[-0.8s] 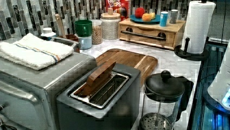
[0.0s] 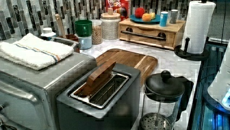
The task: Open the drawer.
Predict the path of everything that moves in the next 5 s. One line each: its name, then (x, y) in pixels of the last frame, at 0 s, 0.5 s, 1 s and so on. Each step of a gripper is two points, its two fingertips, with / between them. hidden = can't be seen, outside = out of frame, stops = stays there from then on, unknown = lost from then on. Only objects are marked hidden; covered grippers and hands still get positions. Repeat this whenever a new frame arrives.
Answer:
robot gripper: outside outside (111, 7)/(119, 3) (116, 11)/(123, 7) (120, 15)/(127, 10) (124, 19)/(131, 14) (126, 23)/(134, 17) (129, 32)/(137, 26) (133, 41)/(141, 35) (136, 46)/(144, 39) (136, 45)/(144, 38)

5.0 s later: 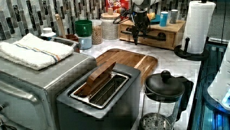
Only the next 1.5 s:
wooden drawer with black handle: (151, 33) (149, 34) (144, 39) (139, 42)
robot gripper: (136, 45)/(144, 38) (133, 46)/(141, 40) (122, 51)/(133, 45) (115, 55)/(127, 48)

